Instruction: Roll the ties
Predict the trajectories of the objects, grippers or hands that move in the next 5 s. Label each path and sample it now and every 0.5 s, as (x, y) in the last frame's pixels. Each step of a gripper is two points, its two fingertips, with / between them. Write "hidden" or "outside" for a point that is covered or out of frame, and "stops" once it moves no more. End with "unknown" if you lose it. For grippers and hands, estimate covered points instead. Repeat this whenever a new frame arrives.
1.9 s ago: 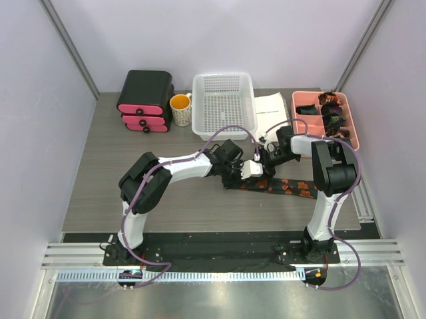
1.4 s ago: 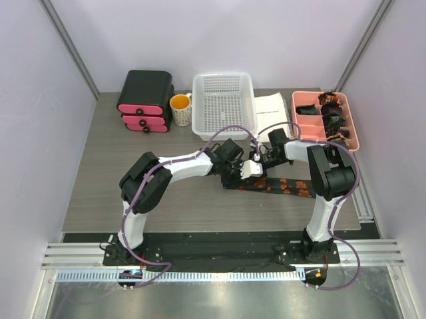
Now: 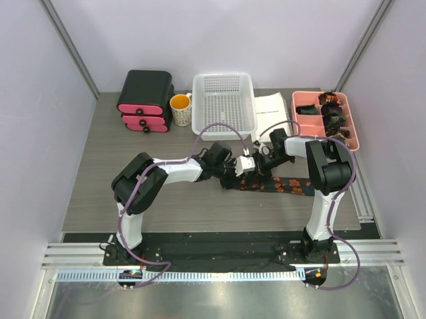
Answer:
dark tie with orange flowers: (272, 184) (271, 183) (271, 184) (271, 185) (270, 186) (268, 187) (268, 188) (267, 189) (264, 189) (257, 187) (256, 187)
robot's left gripper: (239, 180)/(240, 187) (233, 179)/(234, 186) (232, 178)/(234, 186) (227, 173)/(232, 189) (237, 180)/(239, 188) (236, 183)/(237, 189) (235, 178)/(238, 191) (226, 171)/(232, 190) (228, 139)/(233, 158) (223, 177)/(228, 196) (233, 181)/(237, 192)
robot's right gripper: (245, 182)/(246, 183) (243, 174)/(248, 177) (241, 180)/(241, 180) (247, 185)/(247, 185) (243, 185)/(244, 185) (246, 175)/(251, 178) (244, 181)/(245, 181) (249, 186)/(250, 186) (246, 187)/(246, 187) (239, 185)/(239, 185) (236, 185)/(236, 185)

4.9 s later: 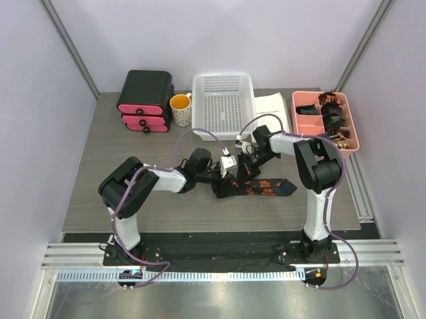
robot's left gripper: (232, 179)/(237, 193) (232, 181)/(233, 188) (233, 180)/(235, 188) (223, 175)/(228, 192) (236, 178)/(239, 193) (233, 181)/(235, 189) (232, 182)/(233, 191) (227, 180)/(231, 197) (236, 179)/(239, 199) (239, 185)/(240, 196) (235, 182)/(237, 191)
robot's right gripper: (236, 185)/(236, 185) (240, 180)/(244, 181) (236, 181)/(240, 184) (242, 184)/(242, 184) (244, 186)/(244, 186) (242, 181)/(247, 184) (239, 180)/(245, 183) (244, 190)/(244, 190) (248, 194)/(248, 194) (243, 191)/(243, 191) (240, 185)/(243, 186)

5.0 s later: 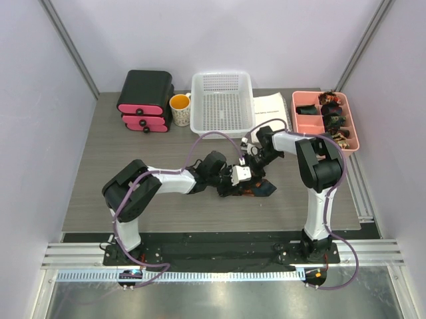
robot's left gripper: (235, 182)/(237, 192) (234, 182)/(236, 191) (233, 182)/(236, 190) (232, 182)/(232, 191) (235, 182)/(236, 191) (235, 182)/(237, 191) (228, 179)/(232, 192) (236, 176)/(239, 192) (244, 178)/(244, 193) stops
robot's right gripper: (240, 186)/(242, 186) (247, 179)/(252, 180) (250, 188)/(252, 189) (249, 187)/(250, 188) (244, 175)/(250, 177) (240, 184)/(241, 184) (244, 188)/(244, 188) (246, 190)/(246, 190) (246, 190)/(246, 190) (248, 186)/(251, 187) (252, 183)/(252, 183)

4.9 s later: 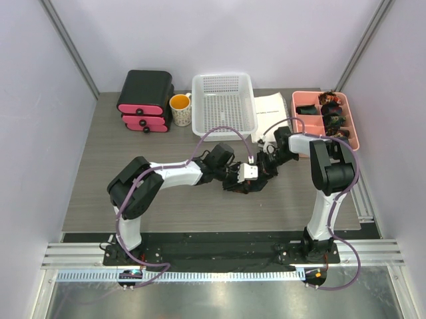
robot's left gripper: (243, 182)/(243, 188) (236, 181)/(237, 188) (240, 176)/(241, 182) (240, 176)/(241, 182) (239, 175)/(240, 187) (240, 173)/(242, 187) (242, 178)/(244, 184) stops
robot's right gripper: (251, 182)/(252, 183) (251, 184)/(251, 184) (248, 178)/(251, 179) (245, 176)/(248, 179) (247, 179)/(247, 180) (249, 181)/(250, 181) (249, 181)/(249, 182) (254, 171)/(264, 177) (245, 171)/(251, 178) (244, 174)/(250, 180) (243, 175)/(248, 183)

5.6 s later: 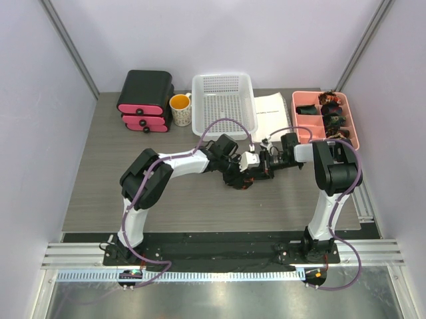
dark tie with orange flowers: (244, 180) (245, 178) (249, 157) (250, 150) (301, 127) (317, 105) (315, 114) (313, 118) (308, 119) stops
robot's left gripper: (241, 180)/(242, 186) (226, 173)/(232, 191) (209, 155)/(215, 181) (224, 155)/(229, 181) (206, 155)/(216, 180) (198, 165)/(210, 189) (197, 169)/(209, 191) (197, 169)/(210, 191) (197, 171)/(209, 192) stops
robot's right gripper: (246, 178)/(246, 179) (249, 177)/(249, 177) (255, 159)/(256, 159) (254, 156)/(255, 155) (302, 125)/(304, 125) (322, 105)/(324, 103) (322, 112)/(322, 111) (321, 116)/(320, 114) (315, 117)/(314, 115) (313, 118)/(313, 116) (312, 123)/(311, 119)

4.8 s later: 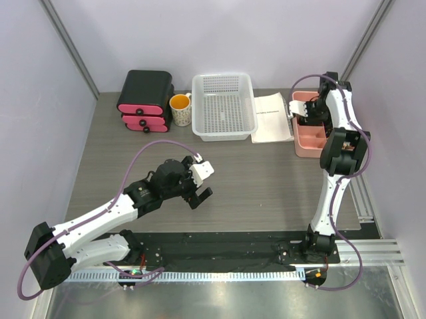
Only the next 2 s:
robot's left gripper: (196, 174)/(208, 195) (195, 174)/(208, 195) (195, 173)/(208, 195) (187, 162)/(205, 179) (167, 159)/(186, 165)
robot's right gripper: (312, 121)/(312, 119) (311, 126)/(309, 114) (313, 125)/(309, 105) (308, 108)/(317, 86) (280, 125)/(299, 120)

